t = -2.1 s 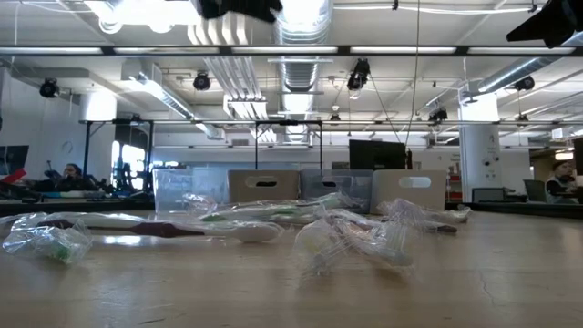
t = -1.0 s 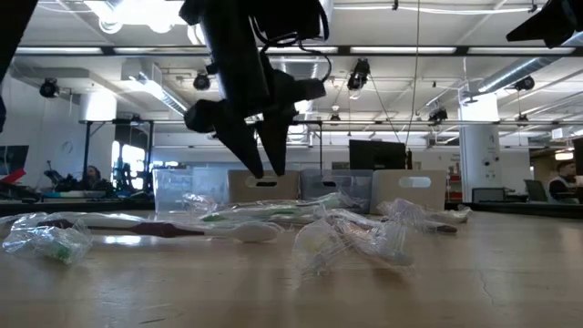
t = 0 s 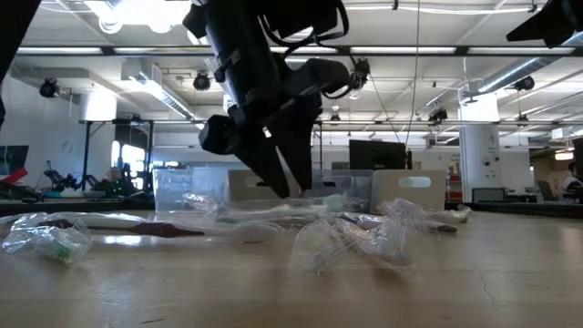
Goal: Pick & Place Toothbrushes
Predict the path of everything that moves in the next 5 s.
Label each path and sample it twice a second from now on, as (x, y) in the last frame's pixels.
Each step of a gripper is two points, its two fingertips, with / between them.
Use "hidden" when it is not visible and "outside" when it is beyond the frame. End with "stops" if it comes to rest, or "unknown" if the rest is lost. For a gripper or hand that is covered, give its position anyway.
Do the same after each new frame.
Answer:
wrapped blue toothbrush: (278, 211) (273, 212) (273, 212) (271, 213) (265, 211) (288, 171) (331, 97) (358, 30) hidden hidden hidden
wrapped green toothbrush: (282, 211) (274, 211) (274, 211) (271, 212) (265, 206) (263, 208) (264, 214) stops
robot's left gripper: (283, 191)/(303, 184) (254, 192)/(276, 188) (257, 204)/(279, 201) (254, 224)/(276, 220) (265, 220)/(268, 220) (286, 168)/(289, 167) (344, 84)/(346, 83) outside outside outside outside
robot's right gripper: (507, 40)/(507, 40) (507, 40)/(507, 40) (507, 40)/(507, 40) (507, 40)/(507, 40) (507, 40)/(507, 40) (507, 40)/(507, 40) (507, 40)/(507, 40) (507, 40)/(507, 40) outside outside outside

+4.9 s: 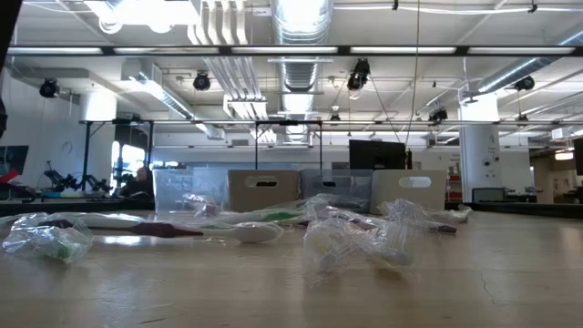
wrapped blue toothbrush: hidden hidden hidden hidden hidden hidden hidden hidden (346, 48) (339, 86) (329, 113)
robot's left gripper: outside outside outside outside outside outside (178, 25)/(194, 24) (218, 11)/outside (214, 40)/(223, 26) (205, 19)/outside (164, 22)/(164, 3)
robot's right gripper: outside outside outside outside outside outside outside outside/(349, 0) (347, 57)/(348, 58) (343, 95)/(344, 96) (338, 119)/(339, 119)

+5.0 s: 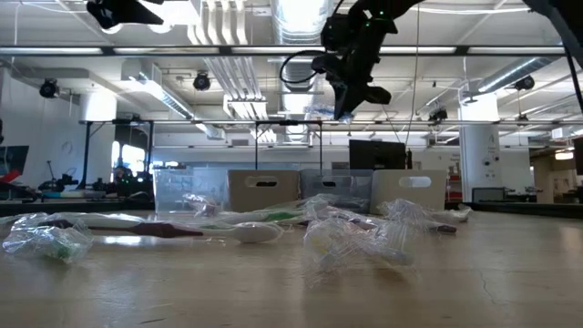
wrapped blue toothbrush: (329, 113) (329, 132) (330, 150) (331, 164) (332, 175) (334, 186) (334, 195) stops
robot's left gripper: (164, 22)/(164, 3) (149, 37)/(149, 18) (150, 51)/(150, 34) (146, 85)/(146, 74) (129, 147)/(127, 145) (110, 184)/(107, 185) (107, 189)/(103, 191) stops
robot's right gripper: (338, 119)/(339, 119) (346, 141)/(347, 141) (341, 157)/(342, 158) (341, 168)/(342, 169) (343, 174)/(345, 174) (343, 187)/(344, 187) (347, 202)/(349, 202) (334, 194)/(343, 197) (329, 167)/(340, 170) (325, 156)/(335, 158) (331, 167)/(342, 169)

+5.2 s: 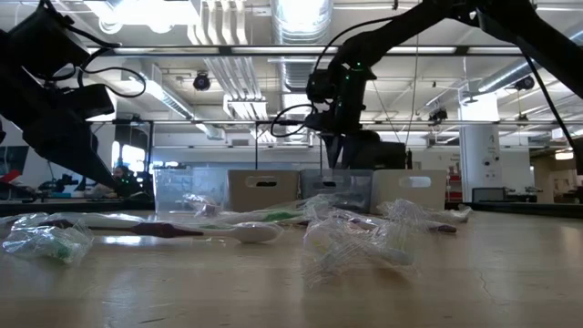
robot's left gripper: (107, 189)/(103, 191) (107, 189)/(103, 191) (107, 189)/(103, 191) (107, 189)/(103, 191) (107, 188)/(104, 191) (115, 183)/(116, 182) (121, 178)/(128, 173) (152, 148)/(162, 132) (183, 54)/(189, 42) (204, 38)/(208, 29) (225, 58)/(228, 48)
robot's right gripper: (332, 167)/(342, 170) (327, 162)/(338, 165) (327, 137)/(337, 141) (336, 58)/(337, 59) outside outside (482, 10)/(482, 10) (485, 43)/(485, 43) (493, 85)/(493, 85) (498, 106)/(498, 106) (498, 106)/(498, 106)

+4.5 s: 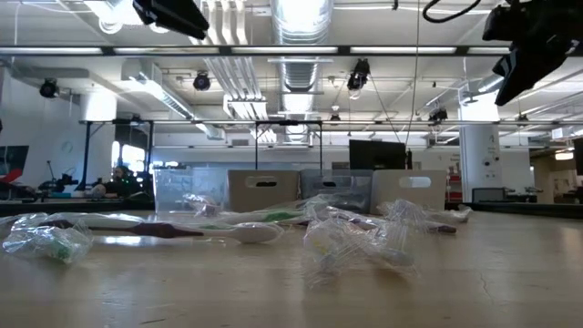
wrapped purple toothbrush: (266, 216) (266, 216) (266, 216) (266, 216) (266, 216) (266, 216) (266, 216) (266, 216) (266, 216) (264, 216) (254, 217)
robot's left gripper: (204, 38)/(208, 29) (225, 58)/(228, 48) (262, 71)/(270, 56) (306, 73)/(326, 54) (264, 119)/(283, 113) (260, 153)/(279, 147) (244, 177)/(274, 169) (234, 225)/(265, 214) (226, 241)/(257, 231) (223, 242)/(247, 235) (211, 251)/(224, 248)

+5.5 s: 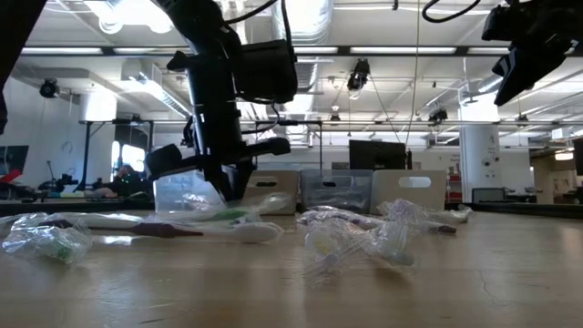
wrapped green toothbrush: (220, 213) (218, 211) (224, 197) (230, 189) (232, 204) (233, 217) stops
wrapped purple toothbrush: (240, 216) (257, 205) (287, 164) (309, 132) (295, 136) (281, 143) (272, 160) (262, 177) (259, 183) hidden hidden
robot's left gripper: (215, 244)/(216, 244) (260, 195)/(260, 195) (298, 157)/(298, 157) (314, 105)/(314, 105) (298, 113)/(298, 113) (272, 140)/(272, 140) (260, 165)/(260, 165) (255, 173)/(255, 173) (254, 181)/(254, 181) (252, 182)/(260, 178) (259, 180)/(272, 173)

